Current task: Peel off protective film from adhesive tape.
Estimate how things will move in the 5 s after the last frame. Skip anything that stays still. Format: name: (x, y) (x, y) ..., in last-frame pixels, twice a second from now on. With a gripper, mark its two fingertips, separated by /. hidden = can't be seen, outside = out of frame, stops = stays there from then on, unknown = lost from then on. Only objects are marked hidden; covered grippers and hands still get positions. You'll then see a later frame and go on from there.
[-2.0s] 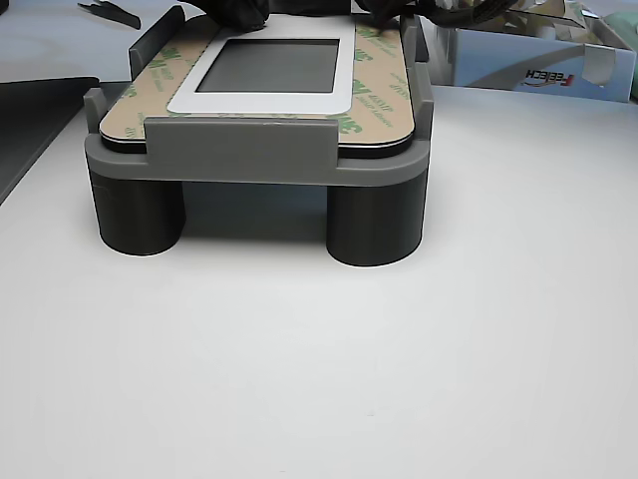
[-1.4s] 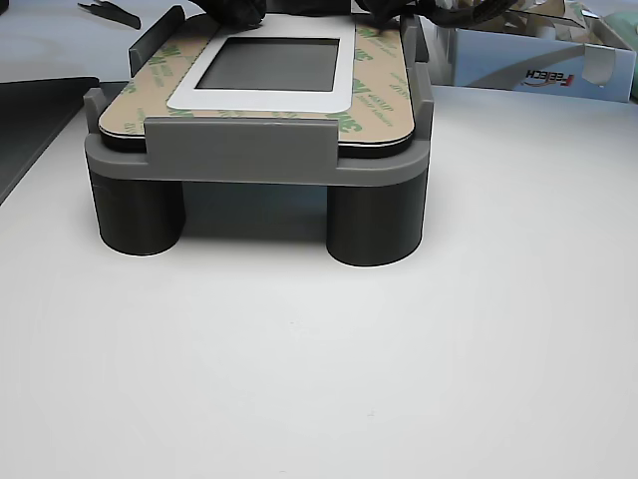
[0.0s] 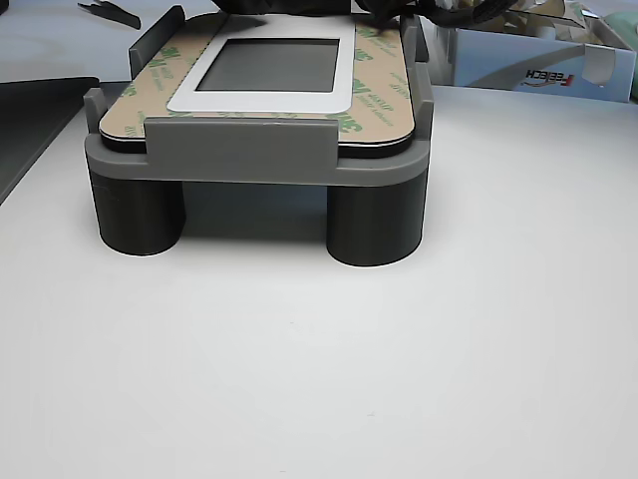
left gripper: (249, 14)/(267, 12) (246, 19)/(264, 16) (242, 24)/(260, 21) (238, 26)/(256, 22) (233, 15)/(252, 13) (243, 15)/(261, 13) (247, 19)/(265, 16) (245, 24)/(263, 20) (241, 26)/(259, 22) (235, 27)/(253, 23) (229, 25)/(247, 22)

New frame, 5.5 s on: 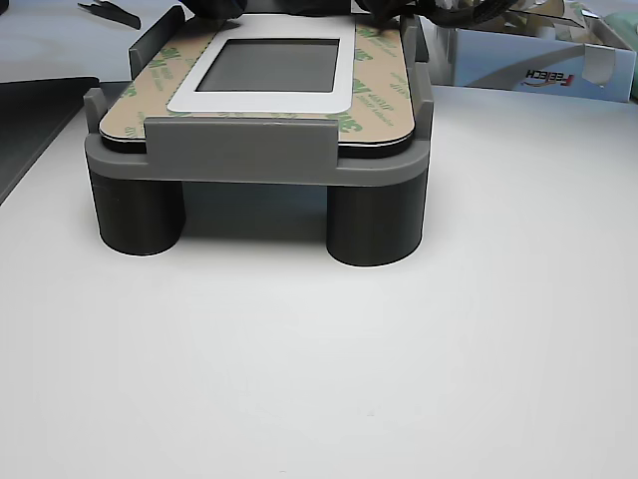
left gripper: (222, 19)/(240, 16) (222, 28)/(240, 23) (227, 31)/(245, 26) (233, 31)/(250, 26) (237, 32)/(254, 27) outside outside outside outside outside outside

